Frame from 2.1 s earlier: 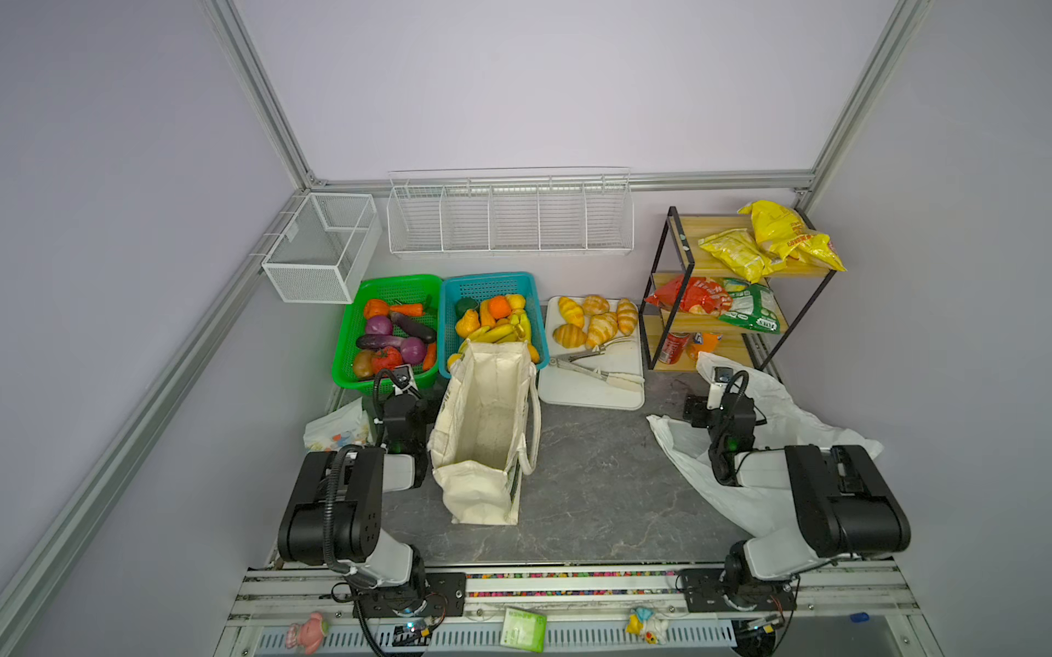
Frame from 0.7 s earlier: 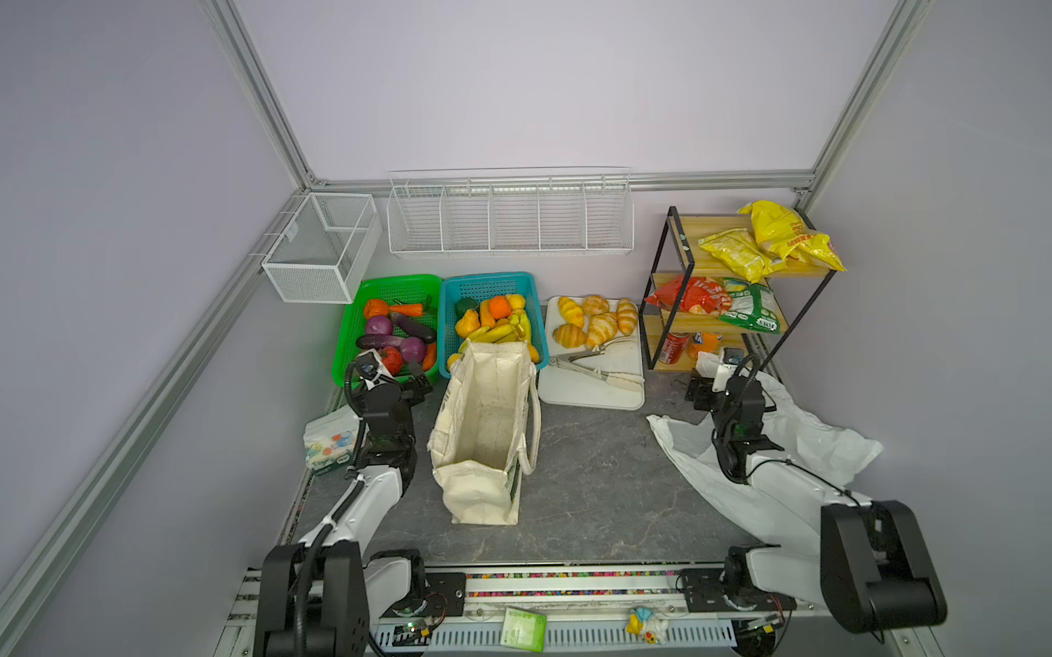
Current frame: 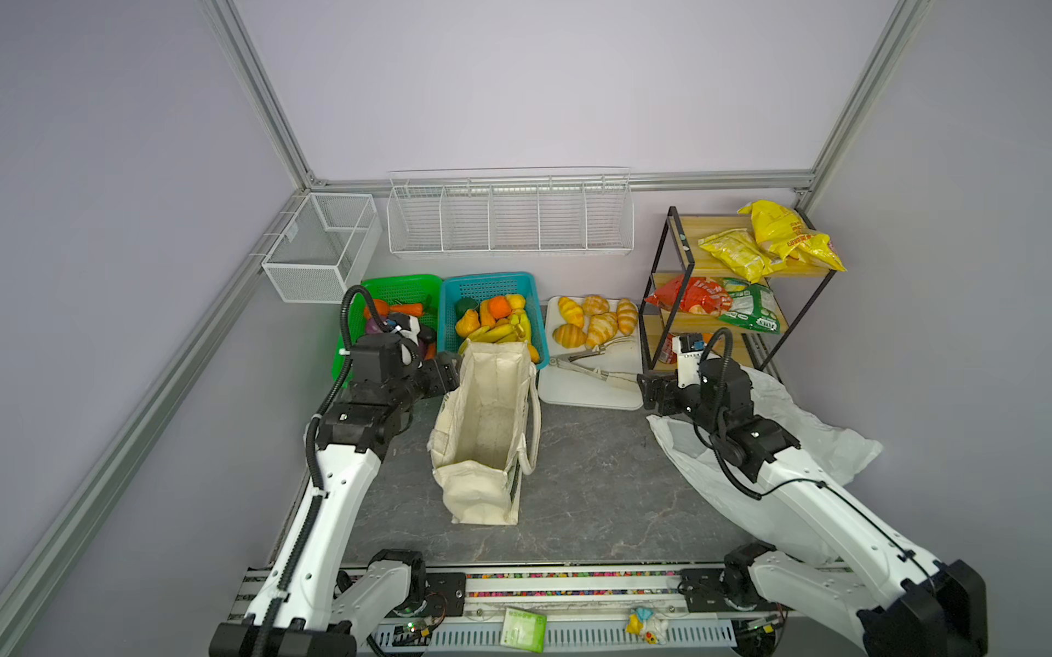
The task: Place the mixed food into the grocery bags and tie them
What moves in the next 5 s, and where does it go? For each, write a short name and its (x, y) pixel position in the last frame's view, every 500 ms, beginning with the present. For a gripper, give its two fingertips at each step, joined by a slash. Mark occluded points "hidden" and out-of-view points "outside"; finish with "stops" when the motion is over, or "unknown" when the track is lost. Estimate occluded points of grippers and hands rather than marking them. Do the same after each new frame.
cream canvas tote bag: (485, 430) (498, 427) (510, 417) stops
red snack bag: (692, 296) (692, 296) (692, 296) (692, 296) (691, 296) (692, 298) (706, 308) (675, 321) (566, 349) (509, 391) (503, 405)
left gripper: (459, 355)/(462, 379) (478, 373)/(482, 383) (478, 363)/(480, 368) stops
right gripper: (638, 394)/(639, 374) (666, 391)/(667, 371) (687, 371)/(690, 351) (707, 345)/(716, 327) (705, 320)/(714, 304) (709, 312)/(716, 301) (727, 314)/(732, 307) (697, 313)/(701, 306) (588, 329)/(590, 323) (534, 357)/(540, 349) (559, 362)/(573, 346)

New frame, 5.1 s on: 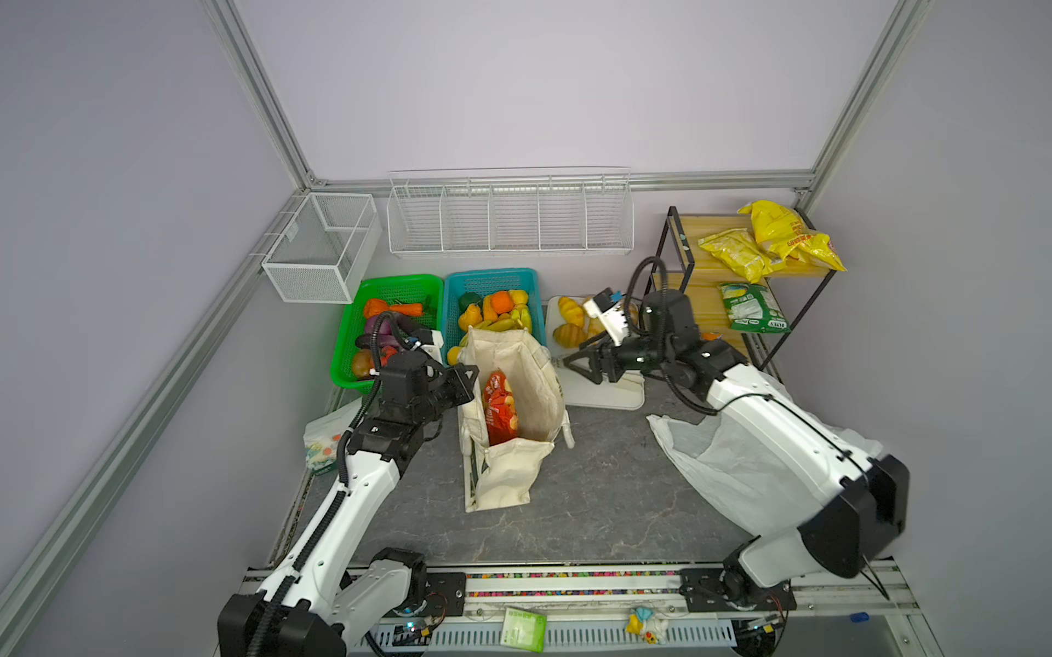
green snack bag: (751, 307) (751, 307) (751, 307) (751, 307) (749, 308) (750, 317) (732, 330) (629, 344) (518, 378) (510, 401) (515, 407)
right gripper: (564, 363)/(580, 345) (688, 351)/(693, 333) (735, 341)/(751, 324) (734, 327)/(749, 314) (738, 331)/(748, 321) (744, 335)/(751, 328) (735, 336)/(741, 329) (641, 340)/(645, 335) (528, 370)/(529, 363) (514, 395)/(516, 388) (530, 392)/(539, 379)

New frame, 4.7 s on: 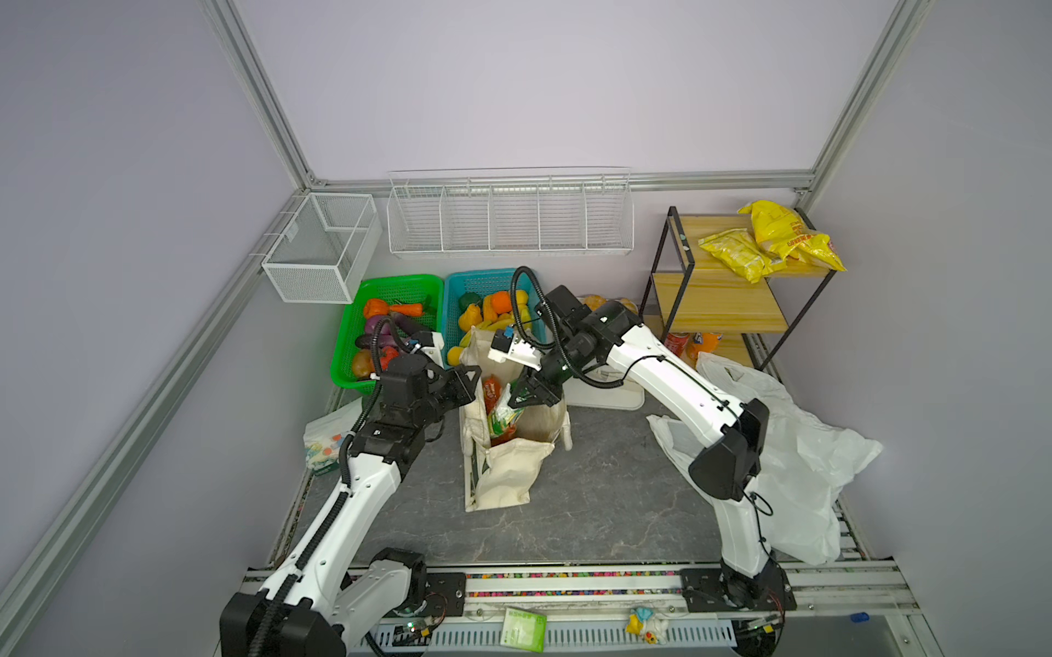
cream canvas tote bag: (511, 419) (511, 419) (511, 419) (513, 417) (509, 422) (515, 425) (525, 422) (466, 425) (426, 421) (380, 433) (366, 432)
red snack bag: (500, 411) (500, 411) (500, 411) (502, 412) (510, 415) (518, 419) (517, 422) (462, 417) (413, 408) (377, 418) (377, 420)
green snack bag: (508, 409) (518, 407) (524, 406) (526, 408) (522, 431) (528, 450) (541, 454) (488, 446) (440, 418) hidden hidden
left gripper: (480, 368)/(482, 373) (480, 368)/(482, 373) (480, 368)/(482, 373) (481, 369)/(482, 374) (475, 371)/(476, 376) (478, 375)/(480, 380) (485, 376)/(487, 381) (425, 368)/(426, 373) (380, 356)/(382, 361) (360, 341)/(364, 346) (437, 323)/(440, 341)
right gripper: (510, 404)/(511, 396) (540, 386)/(553, 370) (548, 374)/(559, 360) (545, 370)/(550, 363) (539, 383)/(542, 378) (545, 388)/(548, 383) (559, 384)/(562, 379) (517, 394)/(524, 384) (554, 372)/(568, 359) (600, 386)/(611, 375) (676, 399)/(682, 381)

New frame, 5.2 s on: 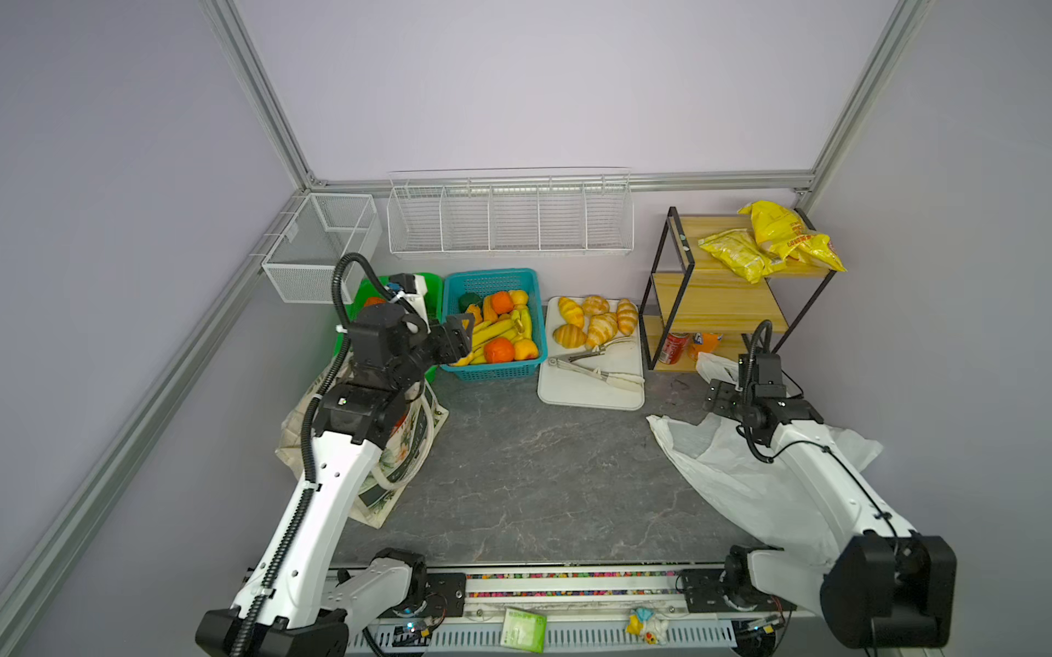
white plastic bag: (764, 458) (764, 458) (721, 450) (675, 441) (642, 433) (633, 426) (626, 420) (623, 414) (632, 416) (642, 417) (651, 421)
left gripper: (470, 315)/(473, 340) (513, 366)/(521, 386) (531, 375)/(533, 395) (548, 383)/(541, 404) (559, 390)/(549, 409) (560, 398)/(553, 410) (562, 404)/(559, 410) (573, 403)/(571, 408) (575, 406)/(573, 413) (577, 409)/(574, 420) (575, 408)/(571, 423)
right gripper: (707, 404)/(712, 383) (702, 427)/(710, 407) (679, 421)/(685, 408) (654, 413)/(658, 405) (636, 405)/(638, 400) (631, 396)/(632, 391) (627, 390)/(629, 385) (633, 392)/(634, 387) (654, 394)/(655, 388) (676, 395)/(678, 389) (692, 396)/(694, 389)

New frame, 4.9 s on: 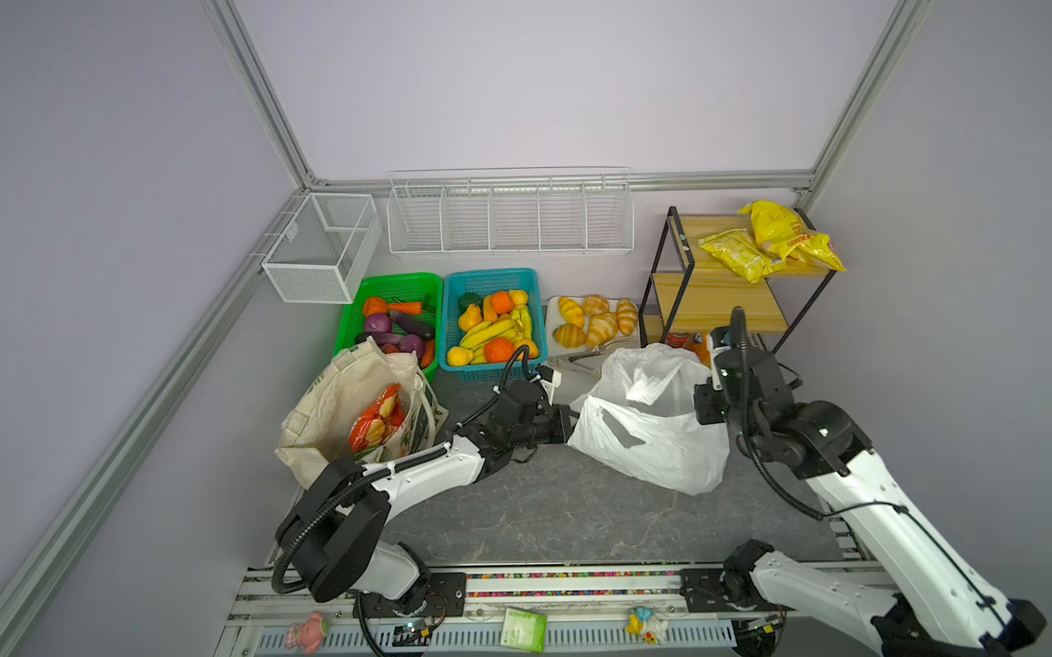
orange: (498, 350) (498, 350) (498, 350) hidden hidden hidden (561, 443) (596, 415) (613, 424) (629, 434) (633, 435)
left gripper: (579, 412)/(575, 425) (553, 380)/(545, 405) (519, 335)/(519, 355) (503, 339)/(518, 354) (504, 350)/(518, 366) (507, 361)/(518, 379) (563, 425)/(568, 448) (599, 404)/(601, 430) (611, 412)/(605, 435) (594, 420)/(583, 440) (581, 431)/(578, 437)
right gripper: (695, 396)/(697, 389) (669, 394)/(672, 388) (651, 386)/(655, 381) (649, 383)/(652, 378) (646, 383)/(650, 378) (645, 383)/(648, 378) (638, 381)/(642, 376) (625, 385)/(627, 380) (622, 385)/(624, 380) (639, 381)/(642, 376) (651, 380)/(653, 375)

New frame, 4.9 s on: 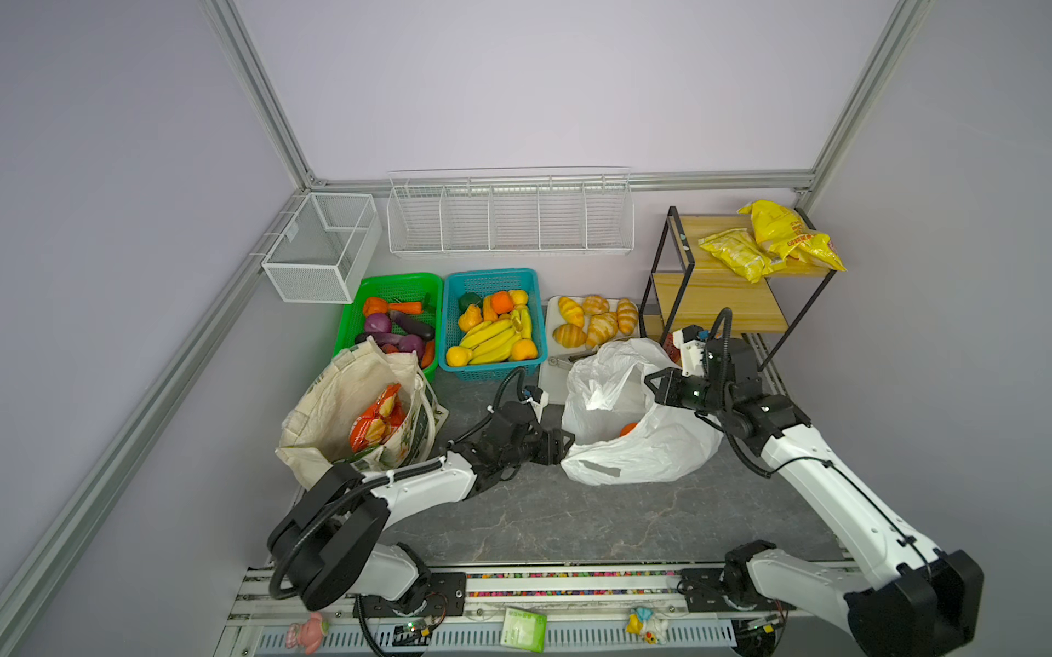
orange: (631, 434) (639, 439) (656, 440) hidden hidden hidden hidden hidden hidden hidden hidden
yellow lemon: (459, 356) (459, 356) (459, 356) hidden hidden hidden hidden (579, 417) hidden hidden hidden
left gripper: (575, 434)/(572, 440) (602, 419)/(600, 424) (551, 376)/(541, 401) (506, 327)/(508, 351) (468, 345)/(488, 355) (470, 347)/(486, 356) (480, 355)/(493, 367) (550, 390)/(554, 406) (610, 412)/(608, 429) (625, 412)/(620, 430) (609, 411)/(594, 434)
right gripper: (644, 381)/(646, 376) (676, 374)/(679, 370) (685, 381)/(689, 376) (677, 381)/(681, 376) (672, 381)/(676, 376) stops

